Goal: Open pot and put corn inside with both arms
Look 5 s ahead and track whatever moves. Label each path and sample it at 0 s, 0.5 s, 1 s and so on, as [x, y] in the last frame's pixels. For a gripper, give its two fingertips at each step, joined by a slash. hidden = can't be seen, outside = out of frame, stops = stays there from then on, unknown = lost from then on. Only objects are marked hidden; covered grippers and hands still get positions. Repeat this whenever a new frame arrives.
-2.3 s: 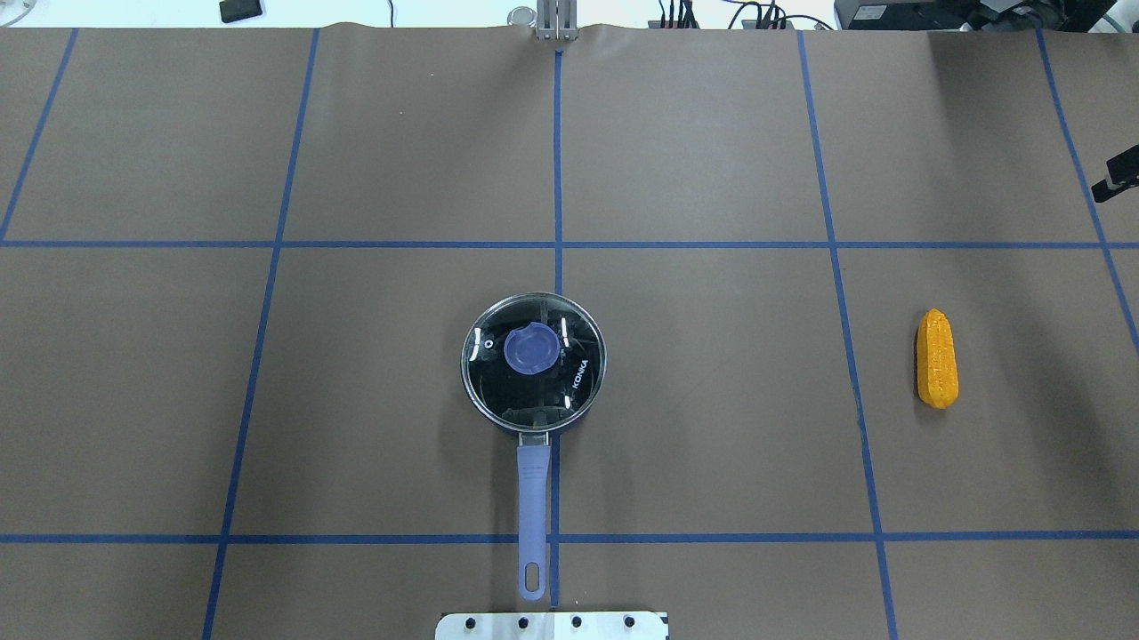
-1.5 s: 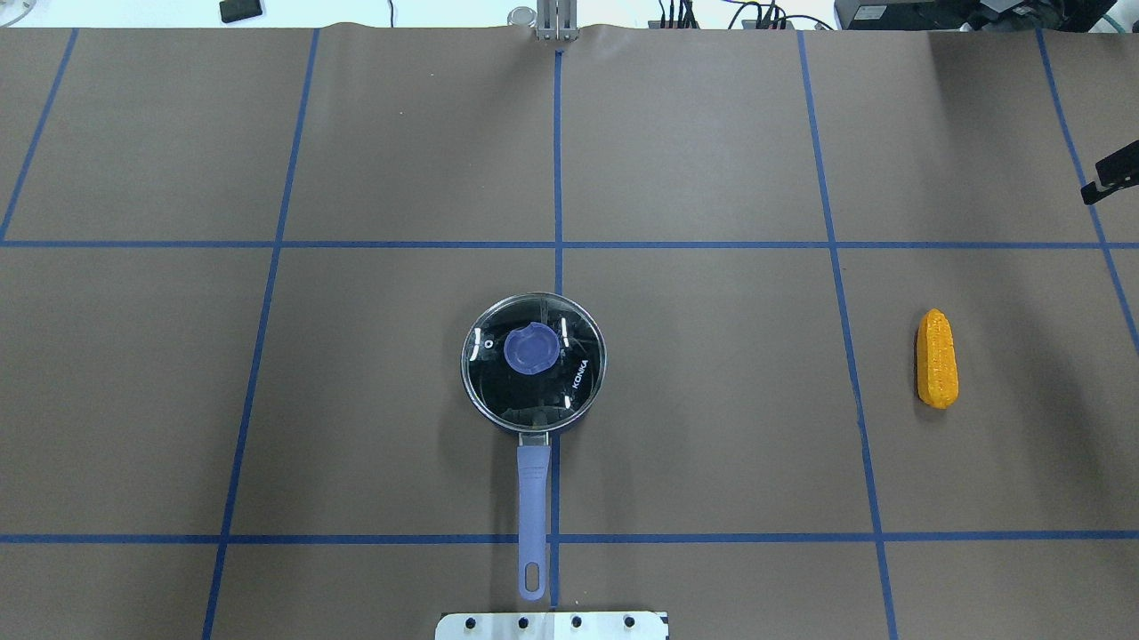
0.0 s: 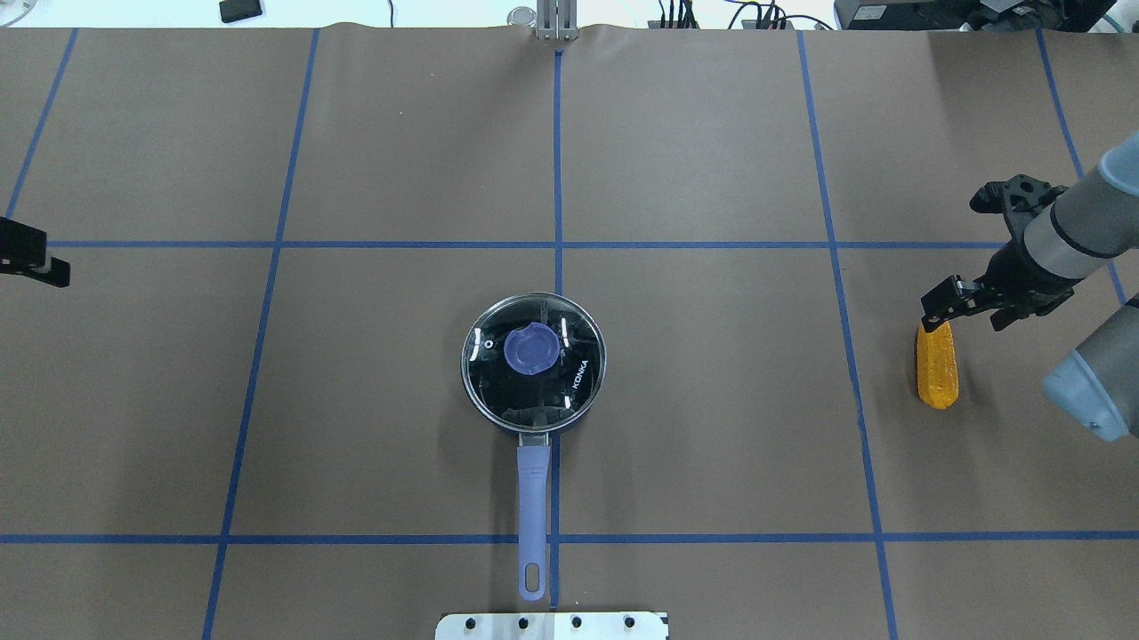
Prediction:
glass pot lid with blue knob: [532, 361] [532, 361] [532, 361] [532, 361] [532, 361] [532, 361] [532, 361] [532, 361] [532, 361] [520, 366] [505, 373]
yellow corn cob: [936, 359] [936, 359] [936, 359] [936, 359] [929, 359] [925, 349] [914, 306] [900, 275] [897, 265] [876, 255] [850, 246]
robot's left gripper: outside/[66, 276] [102, 306]/[201, 285] [232, 331]/[326, 306] [293, 319]/[383, 293] [344, 310]/[430, 284] [403, 300]/[483, 274] [459, 313]/[532, 287] [483, 328]/[554, 303] [492, 354]/[563, 332] [500, 364]/[564, 345] [514, 364]/[564, 349]
robot's right gripper: [928, 327]/[992, 325] [916, 340]/[979, 339] [913, 348]/[975, 346] [910, 354]/[965, 353] [909, 354]/[935, 354] [910, 343]/[937, 343] [900, 293]/[928, 295] [882, 262]/[911, 264] [878, 252]/[908, 255] [873, 246]/[902, 250] [864, 239]/[894, 243]

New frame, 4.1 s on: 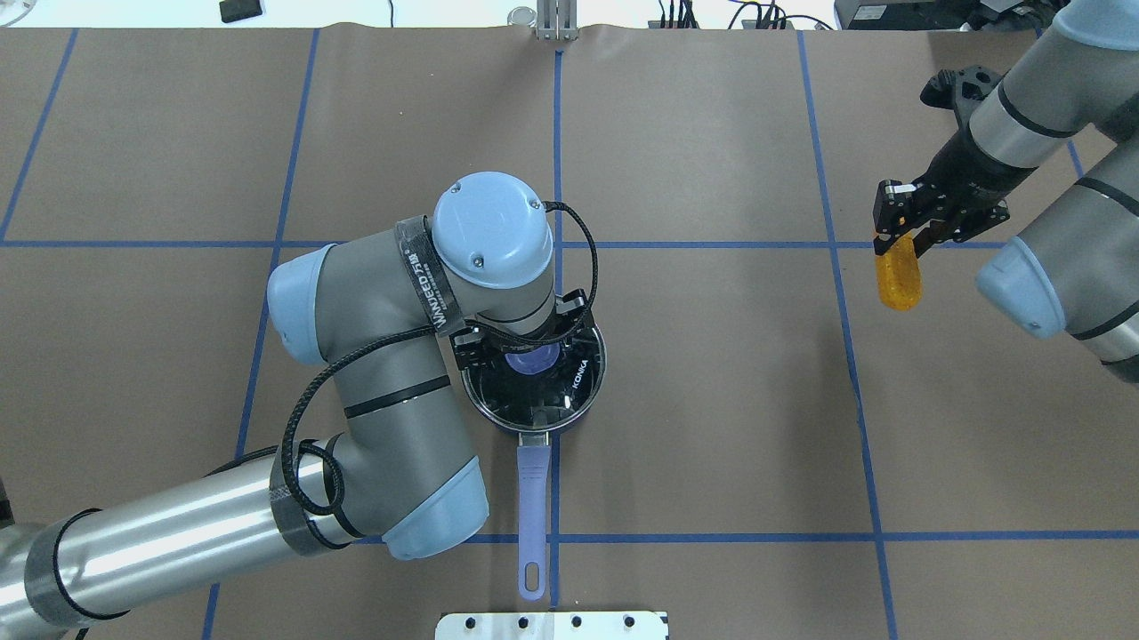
glass pot lid with blue knob: [532, 361] [517, 367] [502, 374] [458, 378] [339, 375] [269, 374] [234, 370] [207, 368] [182, 374] [162, 370] [141, 365]
yellow corn cob: [897, 263] [871, 253] [845, 244] [789, 248] [655, 291] [575, 334] [546, 363] [535, 377] [517, 378] stops
robot's left gripper: [494, 358]/[564, 336] [503, 364]/[562, 346] [514, 364]/[565, 349] [429, 379]/[484, 369] [309, 369]/[365, 367] [231, 371]/[285, 371] [198, 363]/[252, 364] [173, 359]/[228, 363] [148, 369]/[200, 376] [127, 362]/[174, 368] [101, 351]/[146, 359]
robot's right gripper: [878, 251]/[908, 254] [871, 245]/[901, 248] [858, 235]/[887, 239] [774, 226]/[805, 231] [641, 275]/[672, 283] [558, 313]/[588, 321] [533, 353]/[563, 359] [519, 355]/[569, 364] [554, 264]/[626, 280] [695, 171]/[766, 186] [816, 147]/[884, 153]

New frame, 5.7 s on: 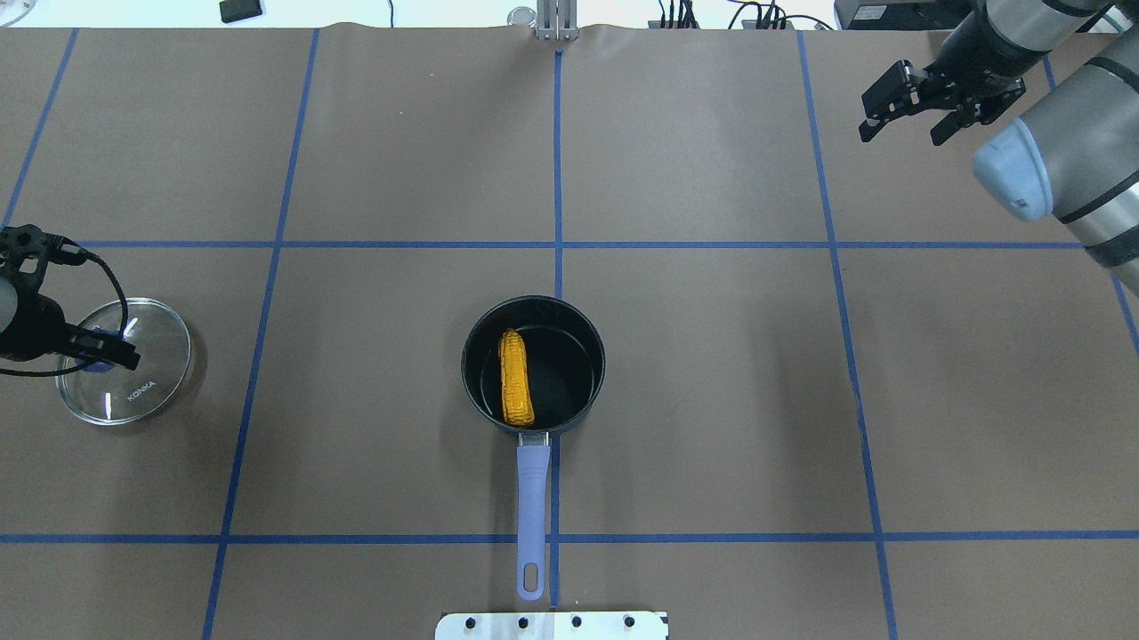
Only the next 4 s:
robot's left gripper: [93, 352]/[136, 361] [84, 355]/[127, 364] [83, 355]/[127, 364] [46, 327]/[106, 337] outside outside outside outside outside
robot's right gripper: [864, 139]/[930, 141] [866, 139]/[932, 141] [866, 139]/[932, 141] [872, 141]/[938, 143] [907, 164]/[972, 167] [965, 200]/[1027, 203] [1031, 249]/[1094, 252] [1100, 262]/outside [1114, 260]/outside

